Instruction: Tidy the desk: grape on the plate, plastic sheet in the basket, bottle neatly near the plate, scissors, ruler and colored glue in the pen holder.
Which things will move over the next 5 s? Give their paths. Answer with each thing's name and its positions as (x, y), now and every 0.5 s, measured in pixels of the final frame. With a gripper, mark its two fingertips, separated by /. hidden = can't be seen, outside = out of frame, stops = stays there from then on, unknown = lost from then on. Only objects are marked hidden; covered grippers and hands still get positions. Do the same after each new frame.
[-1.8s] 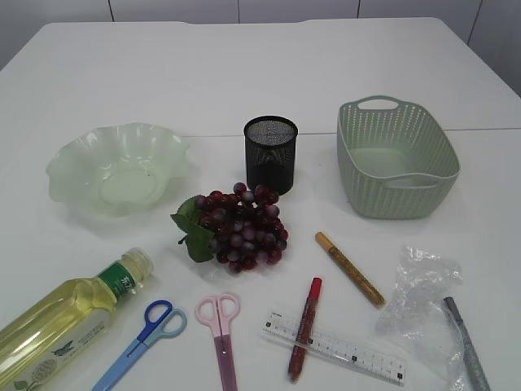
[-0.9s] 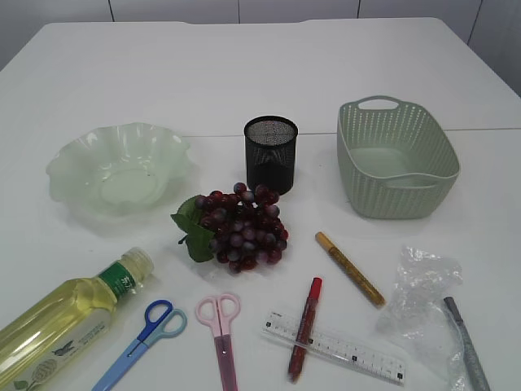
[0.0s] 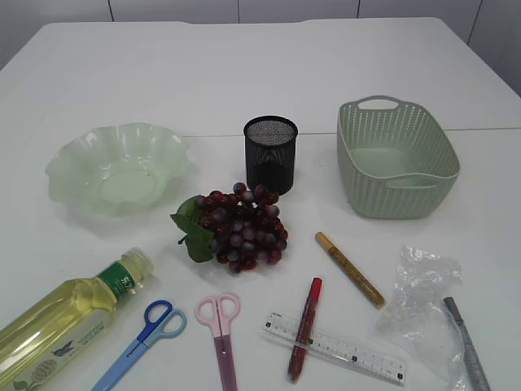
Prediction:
bunch of dark red grapes: (234, 226) (234, 226) (234, 226) (234, 226) (234, 226) (234, 226) (236, 226) (240, 228) (233, 230) (202, 195) (186, 112)
robot's left gripper: outside outside outside (104, 151)/(143, 154) (170, 155)/(206, 158) (198, 185)/(238, 193) (205, 204)/(243, 214) (211, 219)/(243, 228) (218, 216)/(230, 220) (200, 155)/(212, 157) (152, 8)/(167, 10)

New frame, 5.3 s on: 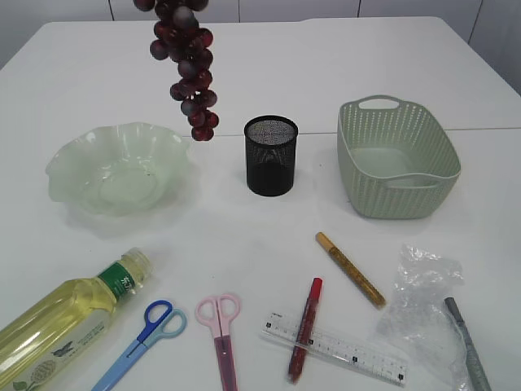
bunch of dark red grapes: (181, 42) (62, 41) (65, 69) (119, 137) (129, 153) (127, 156) (126, 160) stops
clear plastic sheet: (424, 314) (424, 314) (424, 314) (424, 314) (424, 314) (424, 314) (424, 314) (424, 314) (423, 317) (421, 297) (413, 204)
robot's left gripper: outside outside outside (108, 92)/(127, 93) (93, 80)/(135, 79) (45, 98)/(86, 102) outside/(23, 159) outside/(10, 150) outside/(13, 154) outside/(13, 154) outside/(16, 149)
robot's right gripper: outside outside outside outside outside outside (447, 287)/(504, 287) (412, 319)/(464, 317) (406, 341)/(430, 340) (419, 321)/(419, 321) (396, 131)/(396, 131)

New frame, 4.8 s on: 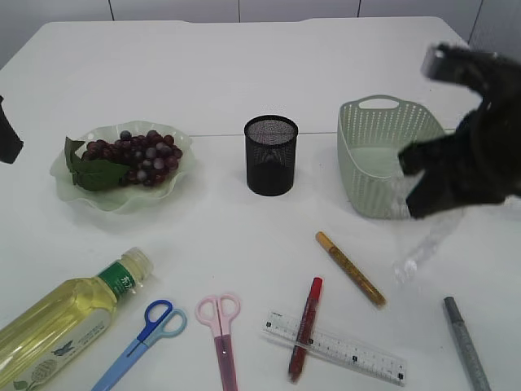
clear plastic sheet: (425, 226) (387, 157) (359, 108) (364, 122) (375, 127) (389, 129) (411, 137) (401, 137) (391, 138) (381, 138) (380, 139)
robot's right gripper: (410, 208)/(410, 208) (370, 73)/(370, 73) (341, 92)/(341, 92) (358, 112)/(358, 112) (375, 121)/(375, 121) (387, 118)/(387, 118) (406, 119)/(406, 119) (386, 122)/(410, 128) (390, 83)/(422, 91) (381, 116)/(416, 125) (377, 112)/(416, 123)

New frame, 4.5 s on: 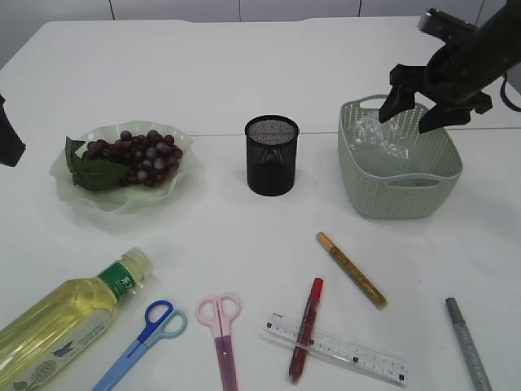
robot's left gripper: outside/(18, 153) outside/(18, 153) outside/(18, 153) outside/(11, 162) outside/(38, 245) (16, 278)/(57, 306) (7, 303)/(46, 335) (22, 306)/(60, 336) (30, 323)/(67, 353) (36, 339)/(71, 367) (40, 342)/(69, 365)
robot's right gripper: (381, 117)/(416, 126) (379, 110)/(417, 121) (439, 82)/(486, 88) (489, 201)/outside outside outside outside stops

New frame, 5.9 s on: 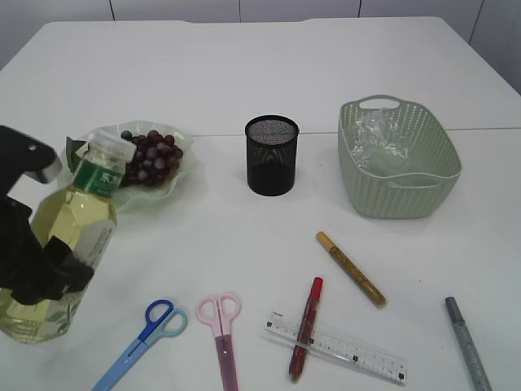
bottle of yellow tea: (64, 248) (51, 161) (76, 133) (108, 167) (137, 216) (141, 211) (144, 206) stops
robot's left gripper: (56, 254)/(87, 272) (55, 169)/(91, 181) (94, 137)/(127, 146) (117, 185)/(148, 194) (141, 228)/(169, 236) (144, 210)/(174, 217) (147, 194)/(183, 205) (132, 135)/(174, 148) (51, 52)/(102, 59) outside/(11, 96) outside/(5, 239)

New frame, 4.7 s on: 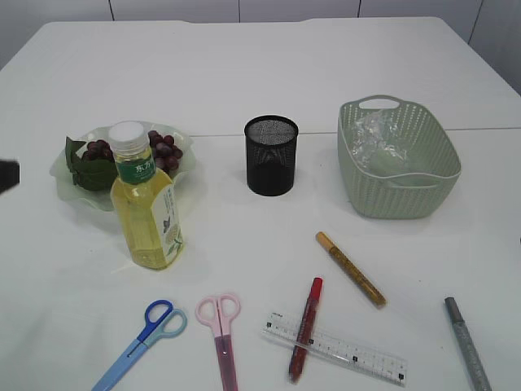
robot's left gripper: outside/(16, 178) outside outside outside outside (41, 300)/(77, 322) (98, 326)/(130, 351) (129, 332)/(160, 356) (137, 342)/(167, 366) (143, 343)/(158, 357) (143, 346)/(152, 355)
robot's right gripper: outside outside (516, 261)/outside (485, 267)/outside (466, 256)/outside (475, 270)/outside (475, 270)/outside (476, 271)/outside stops

